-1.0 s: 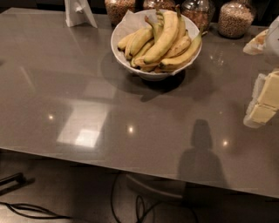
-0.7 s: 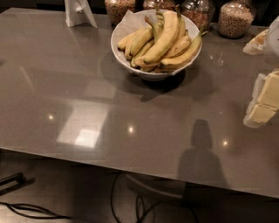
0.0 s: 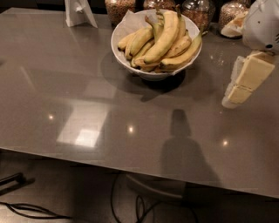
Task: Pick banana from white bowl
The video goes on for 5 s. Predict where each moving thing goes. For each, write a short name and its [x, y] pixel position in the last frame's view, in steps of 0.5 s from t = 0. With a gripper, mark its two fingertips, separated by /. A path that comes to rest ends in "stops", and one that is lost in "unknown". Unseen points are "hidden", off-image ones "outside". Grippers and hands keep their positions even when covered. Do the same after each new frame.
robot gripper: [227, 105]/[222, 33] [211, 83]/[202, 14] [203, 74]/[191, 6] [200, 72]/[184, 2] [197, 66]/[162, 3] [196, 60]/[141, 4] [198, 58]/[140, 4] [201, 52]/[138, 8] [200, 44]/[135, 12] [190, 39]/[141, 18] [184, 37]/[147, 21]

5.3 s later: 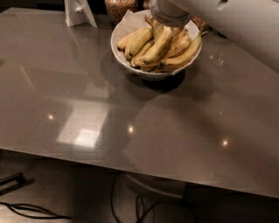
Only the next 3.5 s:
robot gripper: [180, 36]/[151, 23] [180, 38]/[151, 25] [180, 39]/[151, 26] [179, 40]/[154, 29] [177, 40]/[156, 32] [176, 39]/[158, 32] [179, 36]/[162, 29] [184, 33]/[166, 24]

